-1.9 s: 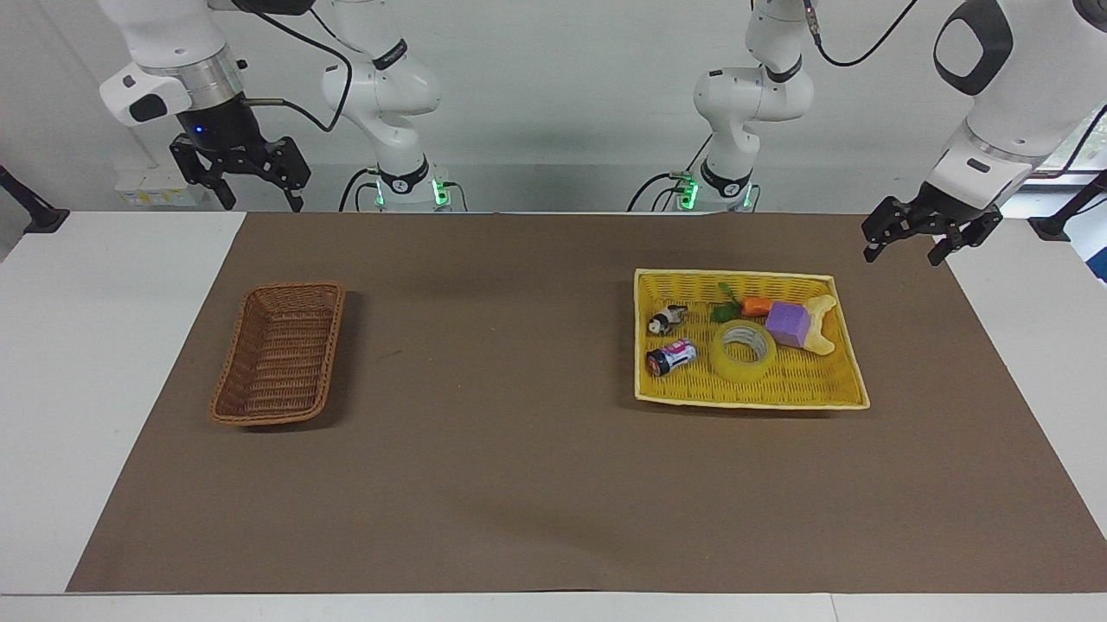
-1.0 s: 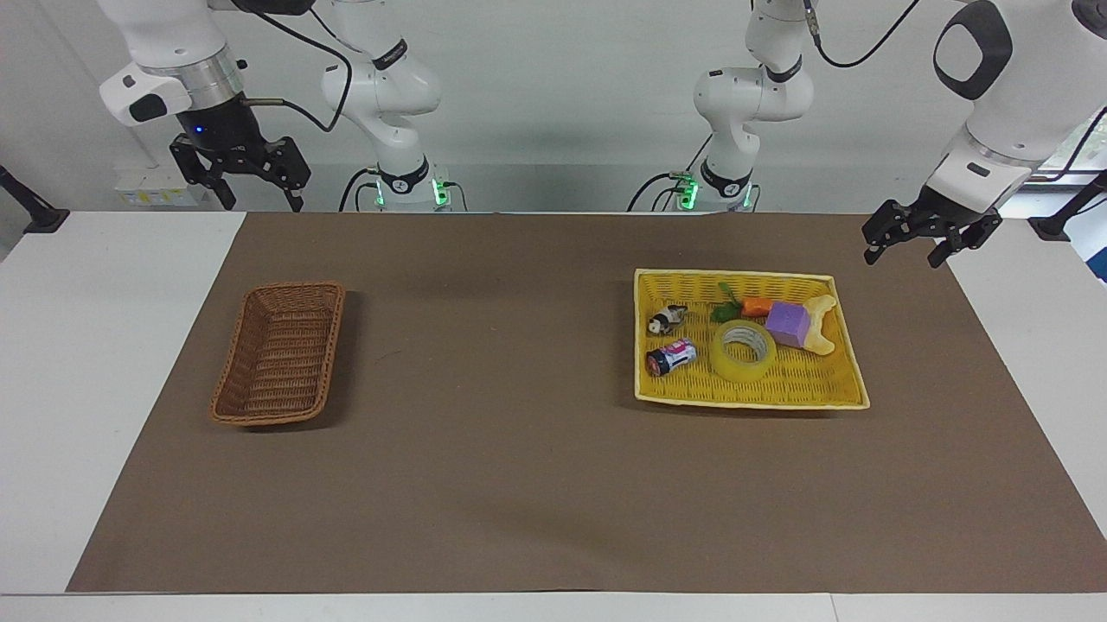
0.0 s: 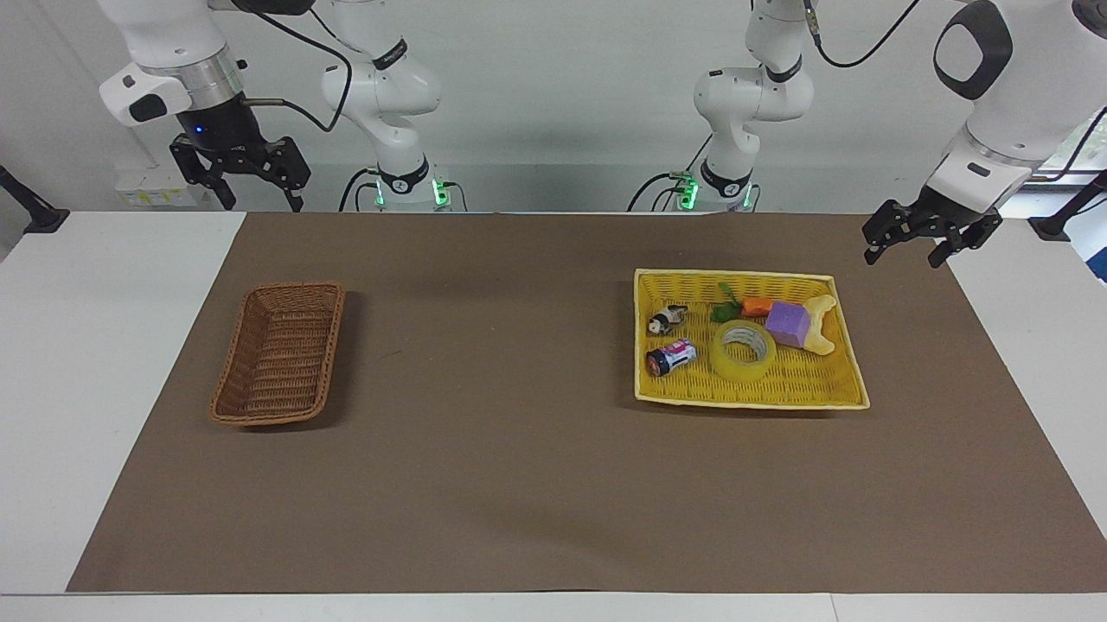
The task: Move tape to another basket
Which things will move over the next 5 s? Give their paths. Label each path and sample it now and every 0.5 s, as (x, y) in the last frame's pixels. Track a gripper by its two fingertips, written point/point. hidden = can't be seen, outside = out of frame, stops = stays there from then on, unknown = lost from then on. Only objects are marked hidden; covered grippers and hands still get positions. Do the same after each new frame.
robot's left gripper: (873, 260)/(933, 262) (874, 260)/(933, 262) (874, 260)/(934, 262) (877, 264)/(937, 266) (870, 284)/(929, 286) (846, 327)/(901, 329) (781, 356)/(831, 362) (751, 355)/(798, 363) (757, 360)/(784, 364) (770, 358)/(781, 360) (782, 350)/(794, 350)

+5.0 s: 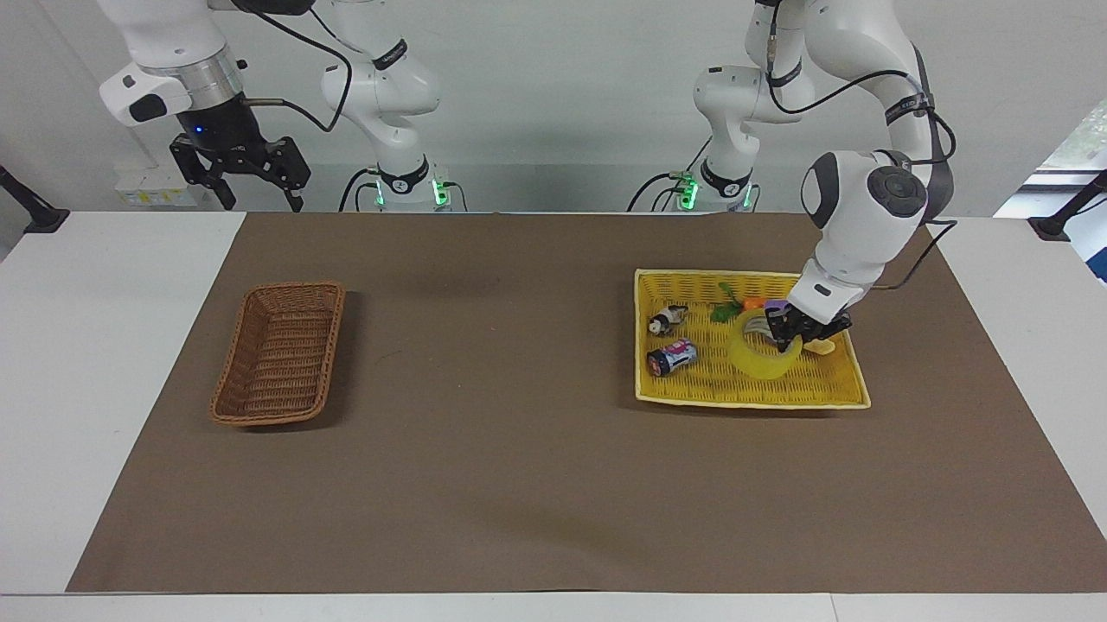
yellow tape roll: (763, 344) (737, 344) (631, 318) (564, 306) (521, 300) (528, 302) (547, 287) (519, 257) (515, 257) (505, 259) (498, 270)
robot's left gripper: (782, 350)/(794, 350) (755, 348)/(766, 347) (648, 323)/(659, 323) (575, 311)/(586, 312) (528, 309)/(538, 311) (543, 312)/(552, 314) (560, 297)/(569, 299) (532, 268)/(541, 272) (527, 269)/(537, 273) (519, 272)/(528, 276) (513, 271)/(532, 279)
robot's right gripper: (234, 205)/(296, 207) (234, 205)/(296, 207) (234, 205)/(296, 207) (240, 199)/(303, 201) (260, 180)/(323, 179) (356, 218)/(413, 205) (438, 266)/(490, 246) (456, 269)/(505, 248) (455, 270)/(503, 248) (460, 271)/(506, 250) (471, 273)/(499, 260)

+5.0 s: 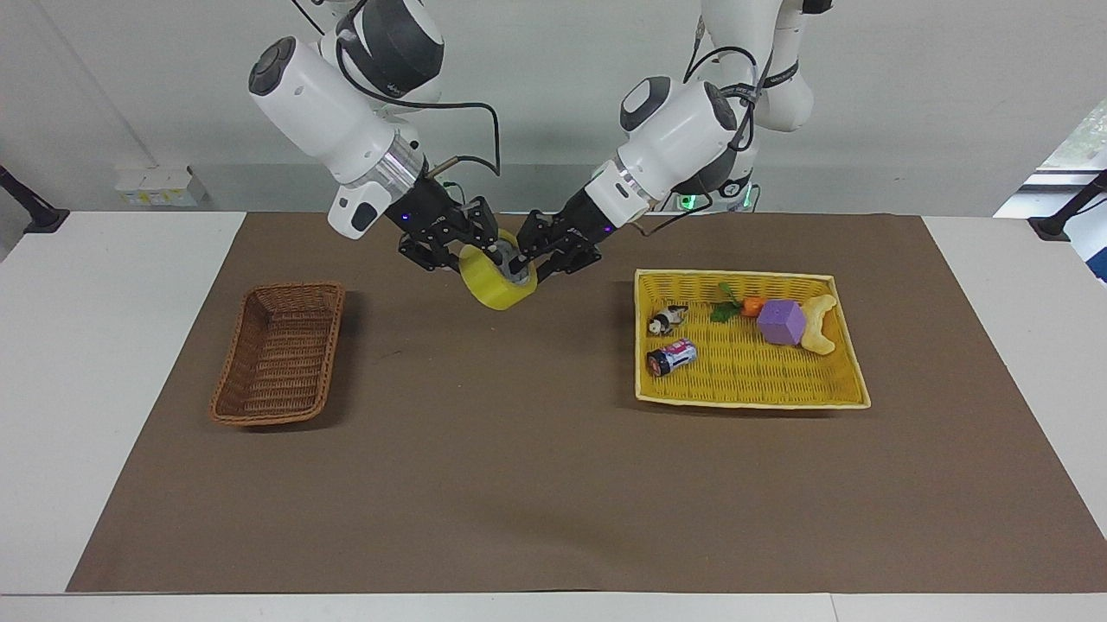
yellow tape roll: (498, 270) (483, 275) (432, 279) (346, 284) (307, 314) (294, 333) (289, 338) (282, 347) (276, 353) stops
robot's left gripper: (513, 271)/(532, 279) (523, 251)/(562, 269) (633, 296)/(675, 301) (740, 321)/(790, 318) (827, 317)/(881, 315) (897, 298)/(954, 300) (875, 287)/(934, 291) (885, 261)/(945, 262) (874, 247)/(933, 249) stops
robot's right gripper: (471, 273)/(499, 260) (458, 278)/(486, 267) (410, 278)/(437, 267) (307, 276)/(327, 267) (282, 325)/(299, 321) (266, 330)/(284, 325) (269, 340)/(286, 335) (249, 347)/(281, 338) (250, 383)/(301, 372) (288, 367)/(343, 364) (253, 284)/(313, 283)

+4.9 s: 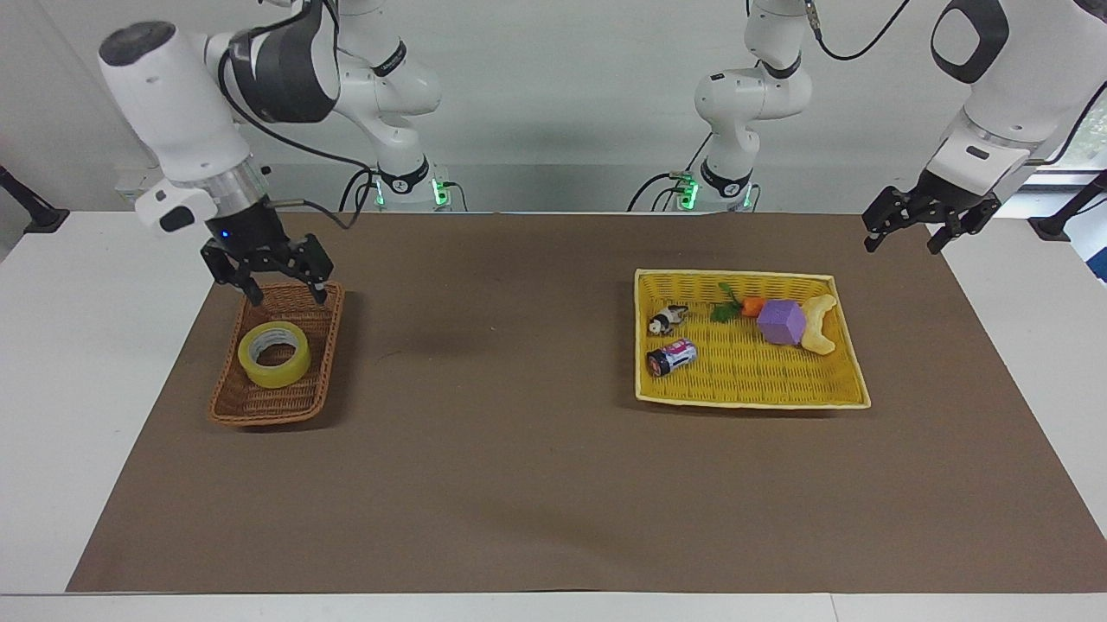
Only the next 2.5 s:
robot's right gripper: (261, 300)/(321, 298) (238, 224)/(297, 231) (279, 208)/(337, 216) (265, 189)/(324, 196) (255, 187)/(315, 192) (252, 186)/(314, 191)

